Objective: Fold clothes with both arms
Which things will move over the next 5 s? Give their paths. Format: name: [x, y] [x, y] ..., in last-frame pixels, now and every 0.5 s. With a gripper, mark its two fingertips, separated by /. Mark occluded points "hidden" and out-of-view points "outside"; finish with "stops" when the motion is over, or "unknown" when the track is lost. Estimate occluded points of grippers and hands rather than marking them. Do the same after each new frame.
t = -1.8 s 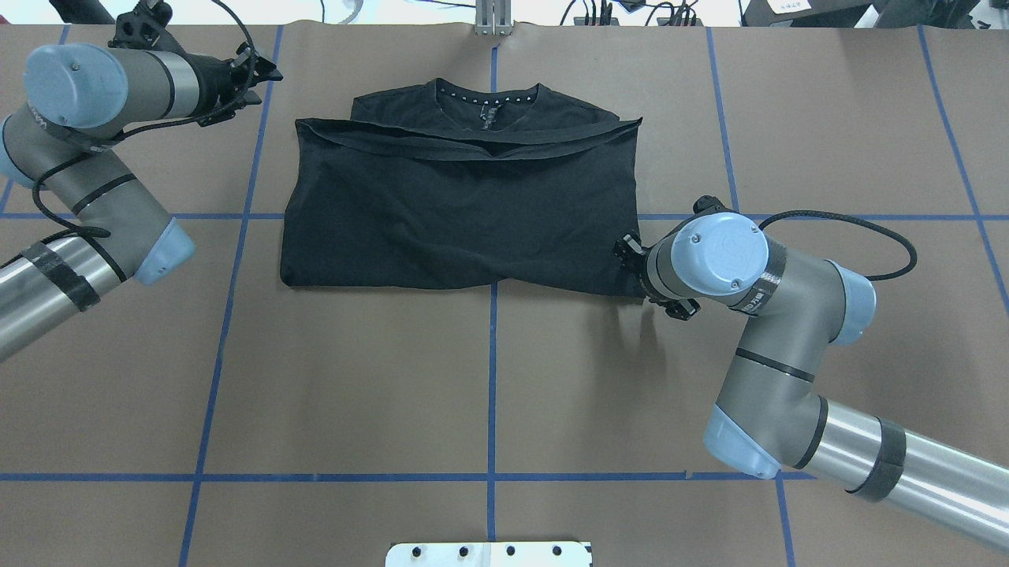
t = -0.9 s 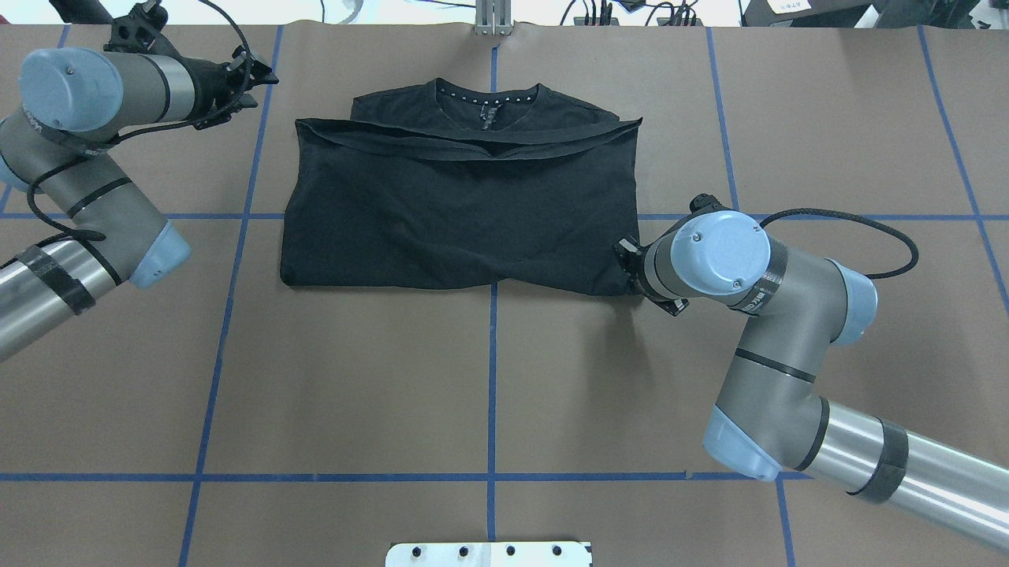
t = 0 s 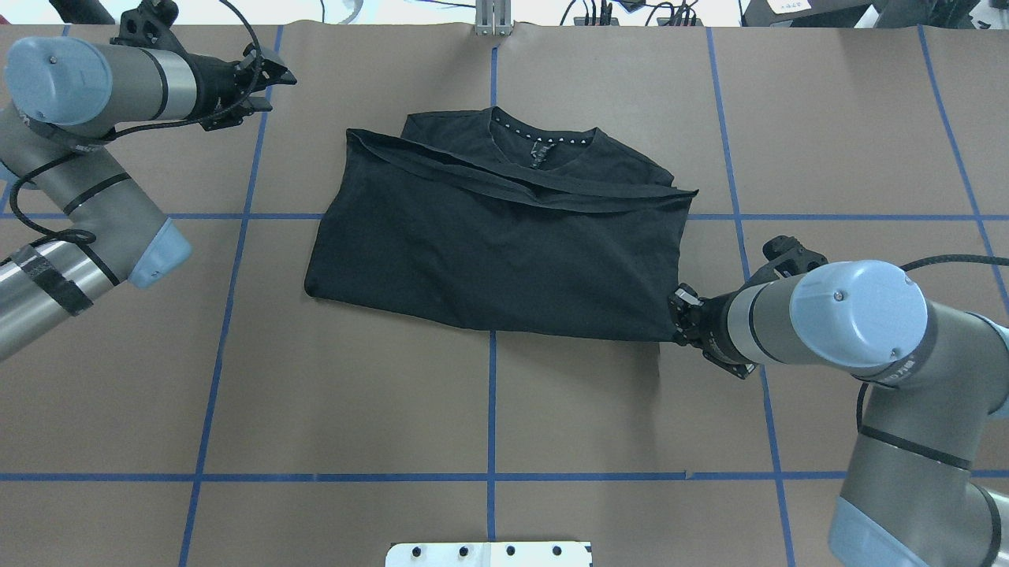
black t-shirt: [508, 228] [560, 329] [570, 356] [571, 361] [571, 361] [571, 361] [571, 361] [571, 361] [569, 359] [566, 356] [535, 324]
robot's left gripper: [270, 106]/[292, 81] [279, 122]/[302, 97] [267, 158]/[295, 126] [301, 255]/[332, 224] [324, 308]/[356, 281] [331, 324]/[361, 300] [339, 332]/[368, 311] [341, 337]/[368, 317] [349, 334]/[361, 326] [354, 306]/[355, 305] [361, 179]/[363, 178]
robot's right gripper: [680, 341]/[680, 341] [687, 509]/[688, 510] [672, 559]/outside [633, 436]/[693, 490] [616, 376]/[672, 429] [615, 372]/[670, 425] stops

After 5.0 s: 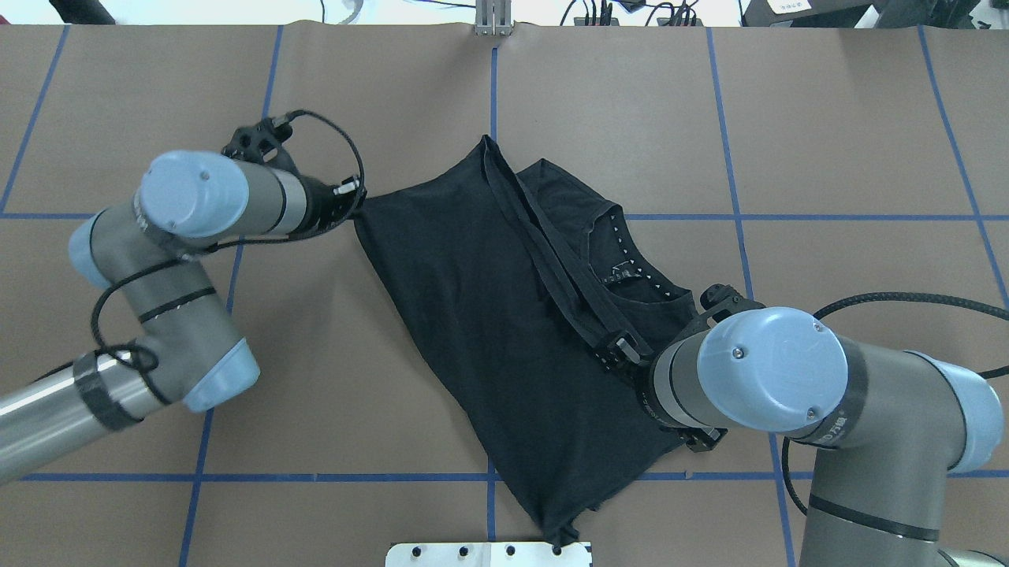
black t-shirt: [536, 326] [514, 279] [504, 260] [504, 260] [504, 260] [504, 260] [504, 260] [504, 260] [504, 260] [509, 269] [514, 281]
robot's left gripper: [360, 184]/[361, 184] [392, 102]/[393, 101] [369, 98]/[393, 82] [302, 147]/[344, 118] [257, 179]/[300, 149] [247, 185]/[291, 155] stops
robot's right gripper: [611, 368]/[664, 421] [605, 353]/[657, 405] [573, 324]/[622, 374] [532, 328]/[583, 372] [550, 392]/[599, 392] [590, 418]/[615, 400] [568, 411]/[592, 392] [567, 395]/[590, 378] [580, 387]/[583, 385] [597, 371]/[597, 370] [620, 420]/[621, 420]

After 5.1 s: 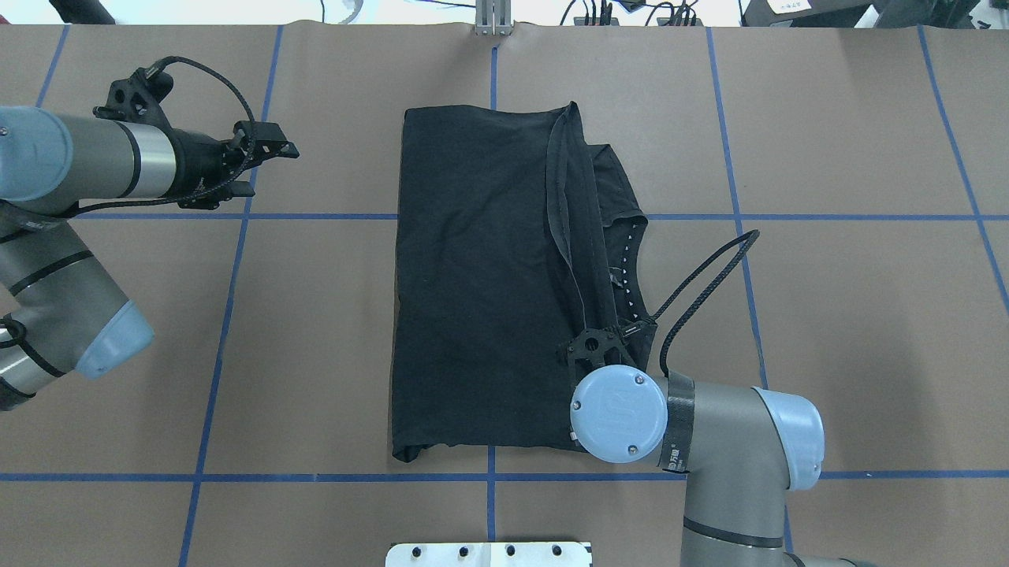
robot's left gripper: [253, 188]/[294, 154] [253, 188]/[294, 153] [253, 188]/[294, 153] [253, 187]/[294, 153] [253, 188]/[294, 153] [254, 187]/[295, 152] [254, 187]/[295, 152] [255, 187]/[295, 152] [259, 190]/[298, 152] [294, 247]/[323, 197] [333, 369]/[359, 315]
robot's right gripper: [619, 423]/[621, 422] [606, 405]/[622, 403] [575, 389]/[624, 410] [588, 393]/[631, 426] [587, 392]/[625, 426] [590, 381]/[625, 416] [591, 383]/[625, 418] [600, 389]/[618, 409] [605, 395]/[608, 398] [613, 401]/[616, 405] [617, 404]/[620, 407]

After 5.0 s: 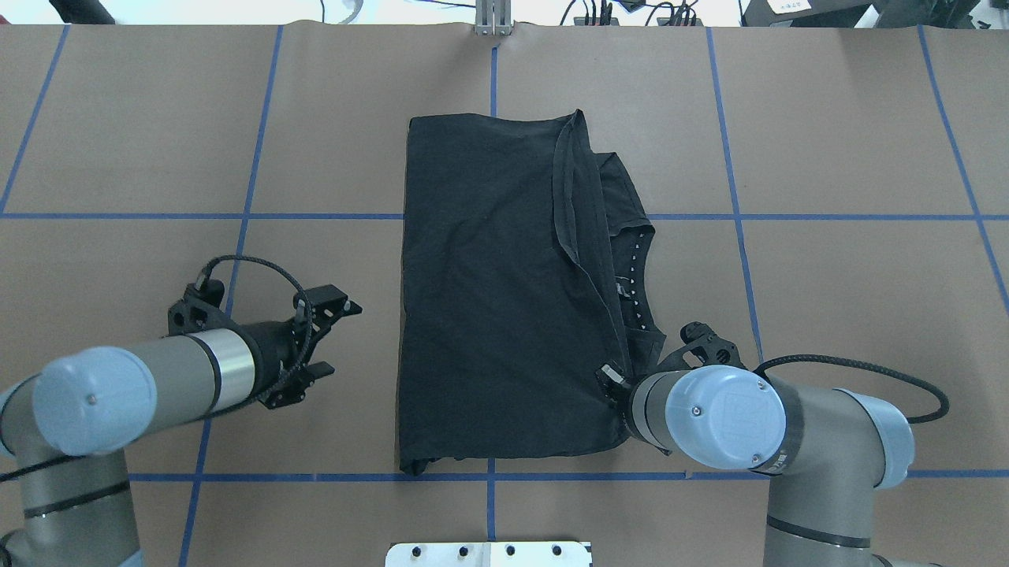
black t-shirt: [522, 291] [522, 291] [522, 291] [522, 291] [522, 291] [527, 306] [533, 338] [539, 370] [539, 376] [538, 357] [540, 326]
robot's left gripper: [331, 363]/[356, 309] [374, 452]/[402, 404] [389, 480]/[416, 439] [405, 472]/[418, 453] [416, 461]/[416, 461] [421, 468]/[421, 468] [422, 488]/[422, 488] [418, 497]/[418, 497] [411, 493]/[411, 492] [423, 432]/[423, 432] [419, 343]/[419, 343]
robot's right gripper: [617, 404]/[620, 407] [616, 403]/[620, 407] [616, 404]/[619, 407] [616, 404]/[620, 407] [616, 404]/[619, 407] [622, 406]/[625, 409] [646, 430]/[649, 434] [670, 461]/[674, 465] [680, 459]/[684, 464] [649, 393]/[652, 398] [639, 329]/[642, 333]

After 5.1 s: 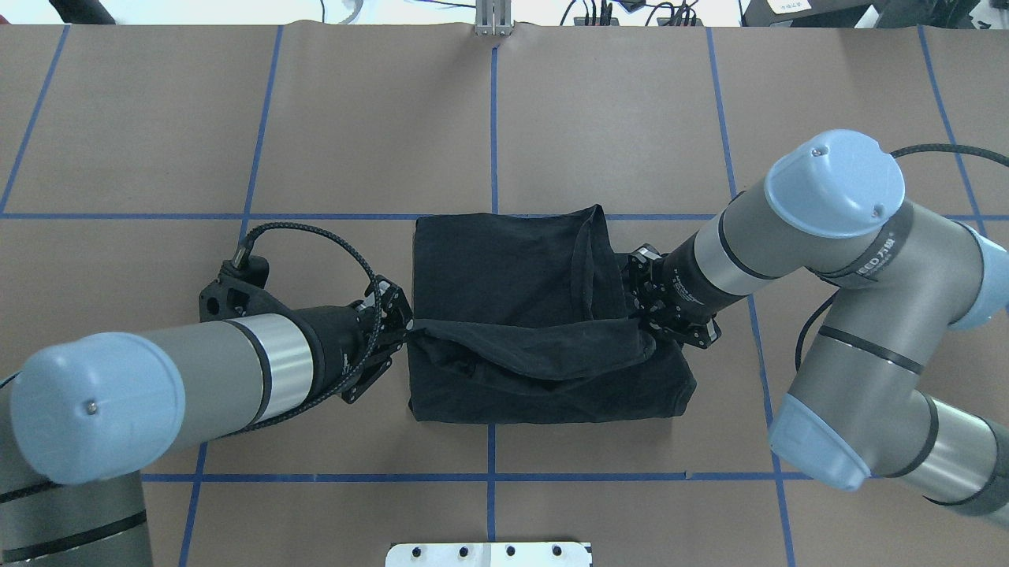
black t-shirt: [541, 318] [539, 310] [532, 296] [528, 288] stops
robot's left gripper: [417, 326]/[417, 325] [419, 257]/[419, 257] [404, 191]/[405, 190] [370, 145]/[394, 104] [334, 168]/[373, 129] [235, 205]/[288, 195] [60, 190]/[116, 209] outside outside outside outside
robot's right gripper: [635, 318]/[638, 322] [621, 273]/[624, 277] [593, 207]/[599, 214] [580, 123]/[604, 151] [629, 125]/[672, 164] [747, 145]/[801, 169] [892, 165]/[949, 171] outside outside stops

